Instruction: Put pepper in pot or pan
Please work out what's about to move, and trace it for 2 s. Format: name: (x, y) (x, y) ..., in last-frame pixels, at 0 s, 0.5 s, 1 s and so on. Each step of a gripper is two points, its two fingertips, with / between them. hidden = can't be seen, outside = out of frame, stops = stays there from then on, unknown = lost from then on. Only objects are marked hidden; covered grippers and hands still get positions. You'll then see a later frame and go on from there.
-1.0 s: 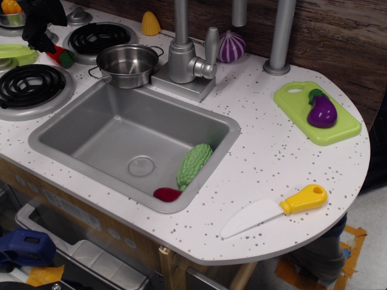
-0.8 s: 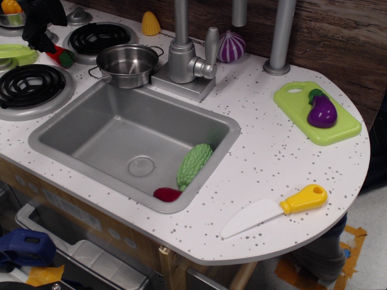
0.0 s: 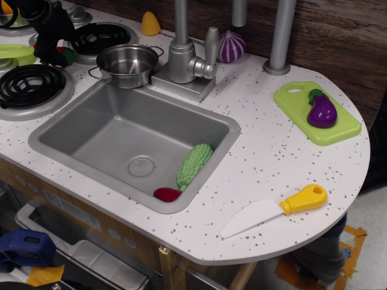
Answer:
red chili pepper: (56, 53) (53, 53) (55, 57) (75, 42) (94, 51)
black robot gripper: (65, 65)/(76, 42) (68, 68)/(75, 54) (68, 70)/(79, 66) (91, 57)/(103, 52) (114, 65)/(126, 60)

